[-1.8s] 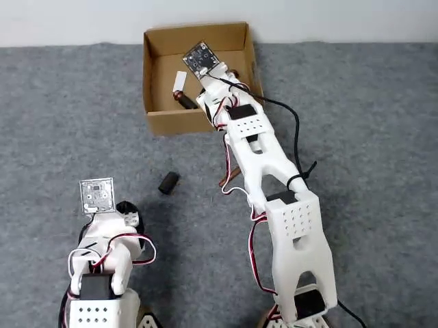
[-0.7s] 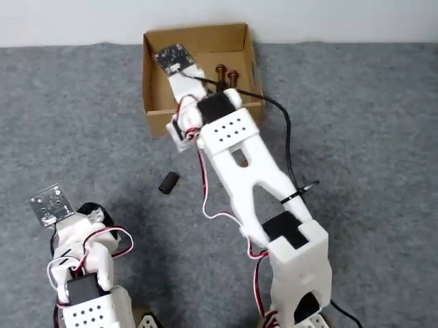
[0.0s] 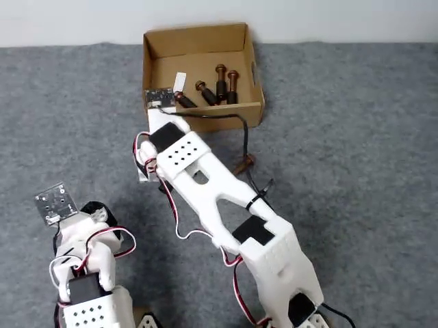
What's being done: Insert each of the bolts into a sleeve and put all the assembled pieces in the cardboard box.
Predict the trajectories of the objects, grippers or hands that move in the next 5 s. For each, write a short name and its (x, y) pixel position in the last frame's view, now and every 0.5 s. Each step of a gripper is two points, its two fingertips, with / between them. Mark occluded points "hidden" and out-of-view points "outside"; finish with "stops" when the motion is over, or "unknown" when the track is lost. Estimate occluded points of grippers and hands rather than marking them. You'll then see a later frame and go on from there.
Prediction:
black sleeve: (169, 182) hidden hidden (171, 184) (176, 178) hidden hidden (309, 210) (312, 213) stops
left gripper: (90, 205)/(96, 204) (90, 205)/(96, 204) (90, 205)/(96, 204) (90, 205)/(96, 204) (93, 204)/(100, 202) (97, 200)/(103, 199) (98, 195)/(104, 194) (96, 191)/(103, 191) (152, 166)/(161, 172) (194, 153)/(206, 163) (215, 158)/(230, 171)
right gripper: (158, 176)/(177, 176) (159, 179)/(179, 179) (159, 182)/(181, 183) (162, 183)/(179, 184) (170, 177)/(183, 176) (227, 175)/(241, 175) (298, 183)/(314, 187) (298, 210)/(316, 215) (301, 213)/(320, 219) stops

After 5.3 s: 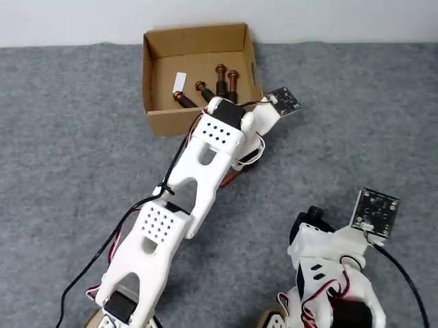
black sleeve: (314, 216) (314, 216) (314, 216) (308, 217) (297, 218) (287, 219) (259, 222) (231, 225) (203, 229) stops
copper bolt: (237, 171) hidden hidden hidden hidden (142, 141) (148, 157) (155, 172) (162, 188) (175, 192) (189, 196)
left gripper: (229, 161)/(245, 175) (233, 157)/(245, 168) (237, 153)/(245, 161) (214, 148)/(222, 153) (175, 142)/(184, 145) (135, 136)/(145, 137) (139, 150)/(150, 151) (143, 165)/(156, 166) (147, 179)/(161, 180) (162, 183)/(175, 185) (176, 188)/(190, 190)
right gripper: (303, 215)/(322, 221) (303, 215)/(322, 221) (303, 215)/(322, 221) (297, 216)/(316, 222) (287, 219)/(305, 222) (277, 221)/(295, 222) (250, 226)/(266, 222) (223, 231)/(237, 222) (196, 236)/(209, 221) (195, 235)/(207, 220) (194, 234)/(206, 219)

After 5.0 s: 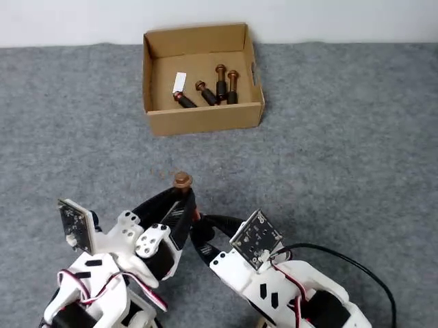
black sleeve: (202, 229) (202, 229) (202, 230) (207, 227) (233, 208) (254, 182) (247, 125) (220, 75) hidden hidden hidden
copper bolt: (189, 196) (193, 207) (197, 217) (205, 222) (233, 202) (254, 175) (247, 119) (220, 70) hidden hidden hidden
left gripper: (176, 188)/(190, 190) (176, 199)/(195, 204) (177, 209)/(200, 217) (172, 216)/(197, 226) (146, 208)/(160, 213) (126, 204)/(131, 205) (127, 213)/(133, 213) (129, 219)/(134, 220) stops
right gripper: (194, 234)/(206, 219) (195, 234)/(206, 218) (195, 234)/(207, 218) (201, 229)/(213, 214) (225, 208)/(241, 199) (244, 180)/(263, 177) (235, 124)/(255, 122) (211, 80)/(225, 75) (205, 96)/(217, 88) (204, 97)/(222, 86) (211, 97)/(230, 87)

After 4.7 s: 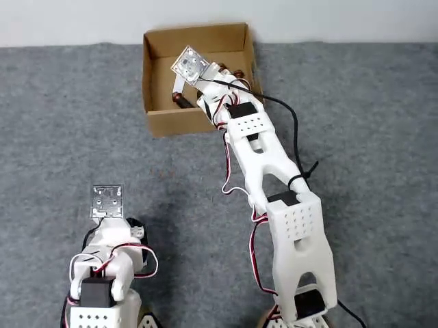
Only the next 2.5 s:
copper bolt with black sleeve: (184, 103) (178, 107) (175, 109) stops
right gripper: (204, 98)/(224, 85) (216, 97)/(233, 88) (257, 105)/(275, 101) (296, 137)/(311, 136) (303, 177)/(314, 177) (292, 213)/(300, 213)

